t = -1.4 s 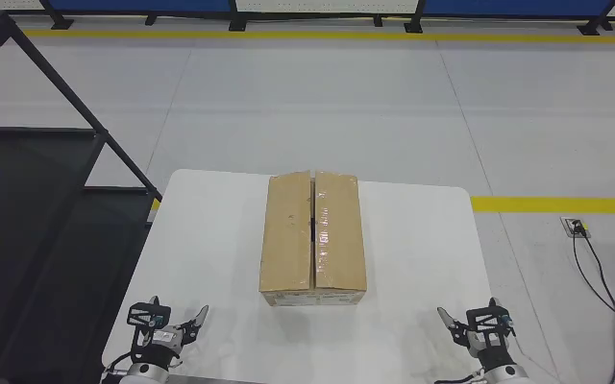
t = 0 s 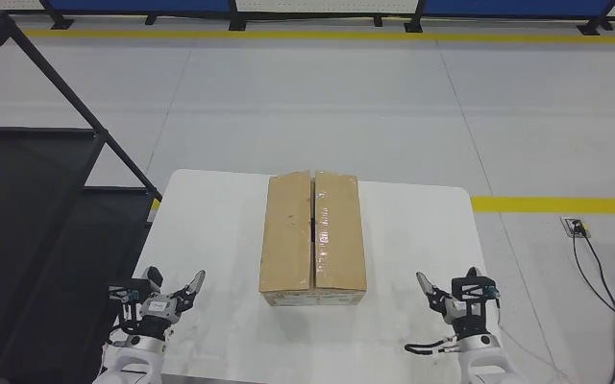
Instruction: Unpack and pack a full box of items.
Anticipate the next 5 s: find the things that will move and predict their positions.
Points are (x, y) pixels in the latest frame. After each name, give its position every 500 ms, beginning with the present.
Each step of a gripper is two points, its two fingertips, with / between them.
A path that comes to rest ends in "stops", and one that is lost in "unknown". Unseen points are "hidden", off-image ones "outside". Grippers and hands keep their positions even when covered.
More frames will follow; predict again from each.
brown cardboard box: (313, 240) (316, 240) (318, 241) (321, 241) (324, 241) (327, 241) (327, 241) (327, 241) (324, 240) (323, 257) (325, 259)
robot's left gripper: (148, 271)/(205, 273) (155, 264)/(210, 266) (211, 257)/(262, 272) (232, 260)/(282, 284) (246, 262)/(295, 291) (254, 264)/(302, 295) (209, 260)/(260, 279) (204, 261)/(256, 279) (197, 260)/(249, 275) (180, 252)/(233, 262) (169, 248)/(223, 256)
robot's right gripper: (413, 276)/(473, 270) (413, 271)/(473, 268) (403, 268)/(462, 261) (401, 278)/(463, 263) (390, 286)/(454, 260) (358, 299)/(411, 264) (348, 282)/(382, 256) (353, 265)/(364, 256) (355, 263)/(355, 262) (365, 276)/(366, 276) (361, 296)/(389, 273)

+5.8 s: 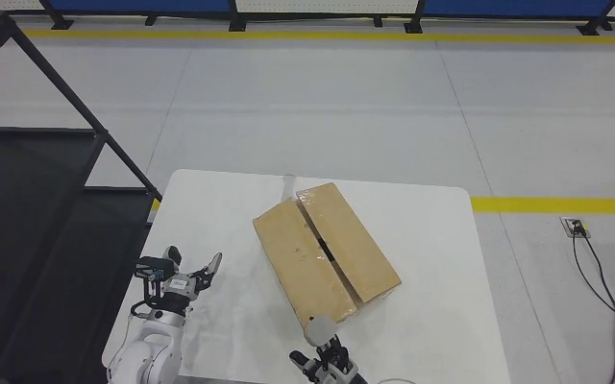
brown cardboard box: (326, 260) (329, 256) (332, 252) (332, 251) (332, 250) (336, 244) (342, 247) (347, 251) stops
robot's left gripper: (168, 248)/(222, 255) (164, 246)/(219, 253) (166, 240)/(221, 247) (172, 224)/(226, 232) (198, 211)/(248, 224) (220, 213)/(267, 234) (232, 222)/(277, 248) (240, 243)/(284, 276) (209, 243)/(258, 265) (205, 242)/(255, 262) (175, 245)/(228, 257)
robot's right gripper: (291, 359)/(312, 319) (310, 333)/(327, 299) (345, 319)/(373, 288) (349, 328)/(385, 294) (342, 326)/(373, 290) (357, 315)/(402, 282) (363, 320)/(420, 284) (366, 312)/(426, 275) (403, 281)/(472, 257) (430, 250)/(494, 244) (407, 239)/(462, 230)

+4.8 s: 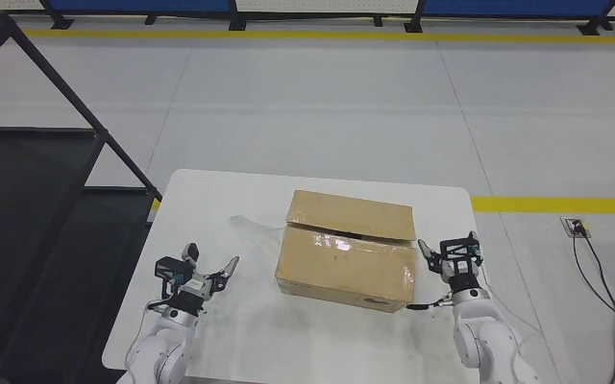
brown cardboard box: (347, 251) (344, 250) (329, 248) (325, 248) (325, 248) (325, 248) (325, 248) (325, 248) (325, 248) (324, 255) (324, 261)
robot's left gripper: (187, 244)/(239, 259) (161, 246)/(215, 254) (155, 249)/(209, 257) (194, 246)/(246, 263) (212, 247)/(262, 270) (214, 249)/(263, 274) (218, 250)/(267, 276) (197, 250)/(247, 268) (193, 247)/(244, 265) (189, 243)/(240, 268) (221, 265)/(262, 310)
robot's right gripper: (414, 242)/(472, 234) (396, 240)/(449, 227) (380, 235)/(432, 220) (404, 230)/(462, 224) (424, 240)/(471, 231) (410, 241)/(452, 233) (399, 243)/(427, 238) (387, 246)/(395, 242) (410, 265)/(391, 254) (390, 332)/(381, 292) (403, 320)/(387, 292)

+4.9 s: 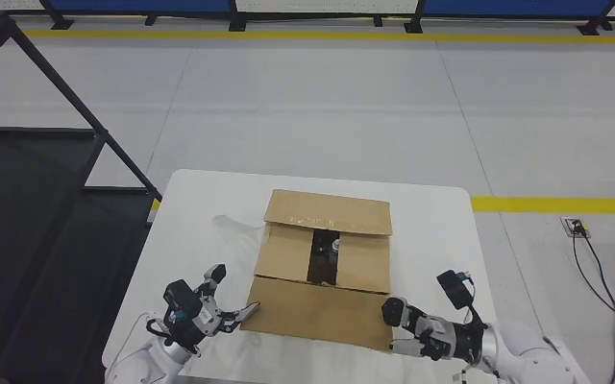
robot's left gripper: (217, 262)/(260, 306) (221, 268)/(262, 311) (222, 269)/(264, 312) (221, 270)/(264, 313) (218, 270)/(260, 312) (224, 269)/(266, 312) (228, 273)/(269, 316) (224, 271)/(265, 313) (168, 258)/(219, 290) (169, 260)/(219, 293) (186, 262)/(235, 301)
robot's right gripper: (394, 351)/(384, 305) (407, 307)/(388, 288) (387, 234)/(370, 258) (388, 189)/(372, 216) (383, 176)/(371, 202) (379, 146)/(366, 176) (360, 143)/(367, 177) (363, 136)/(361, 171) (321, 188)/(327, 214) (295, 205)/(318, 231) (293, 185)/(302, 220)

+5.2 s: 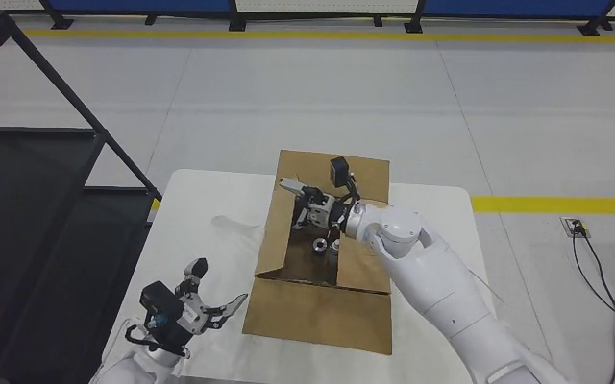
robot's left gripper: (197, 256)/(247, 297) (199, 237)/(255, 263) (171, 241)/(226, 256) (157, 249)/(211, 260) (155, 254)/(207, 264) (136, 231)/(196, 247) (241, 216)/(292, 262) (273, 224)/(319, 263) (303, 250)/(343, 253) (332, 259)/(370, 261) (352, 246)/(392, 257)
robot's right gripper: (282, 178)/(289, 214) (250, 174)/(257, 210) (265, 168)/(265, 202) (296, 162)/(287, 194) (327, 167)/(310, 194) (347, 171)/(326, 195) (430, 202)/(395, 207) (433, 210)/(402, 213) (479, 217)/(442, 214) (494, 220)/(455, 215) (505, 219)/(462, 214)

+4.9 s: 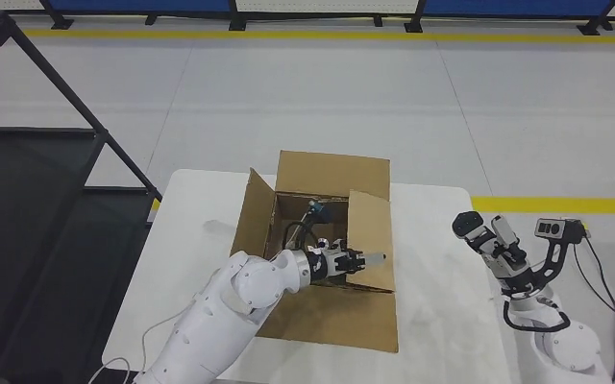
robot's left gripper: (347, 250)/(385, 256) (377, 237)/(423, 253) (411, 245)/(459, 261) (409, 256)/(460, 269) (401, 253)/(453, 262) (420, 236)/(472, 245) (350, 202)/(396, 217) (189, 216)/(207, 224) (166, 228)/(181, 236) (161, 234)/(171, 233) (161, 234)/(171, 233)
robot's right gripper: (502, 220)/(460, 215) (532, 218)/(482, 210) (589, 240)/(524, 221) (588, 237)/(524, 221) (581, 233)/(519, 217) (591, 216)/(529, 204) (519, 191)/(487, 182) (437, 184)/(433, 177) (321, 252)/(357, 211) (312, 268)/(351, 229) (321, 260)/(348, 237)

